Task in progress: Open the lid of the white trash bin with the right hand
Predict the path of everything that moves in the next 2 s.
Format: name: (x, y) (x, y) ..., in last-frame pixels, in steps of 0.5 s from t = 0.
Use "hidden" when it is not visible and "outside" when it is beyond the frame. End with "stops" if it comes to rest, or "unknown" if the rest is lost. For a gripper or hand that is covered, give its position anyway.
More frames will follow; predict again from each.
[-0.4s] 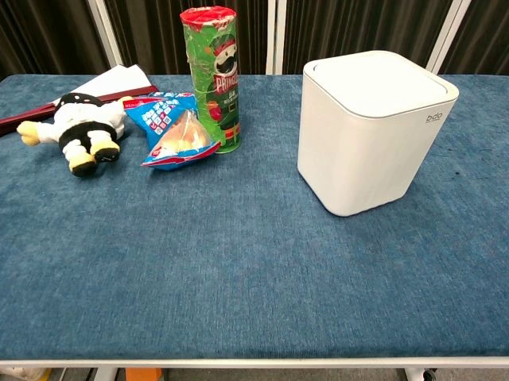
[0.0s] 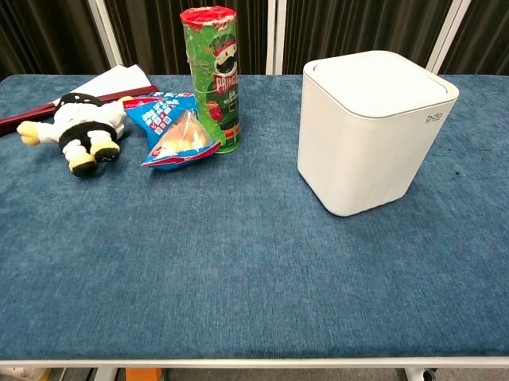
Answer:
white trash bin lid: (379, 83) (379, 83) (378, 85) (377, 82) (357, 47)

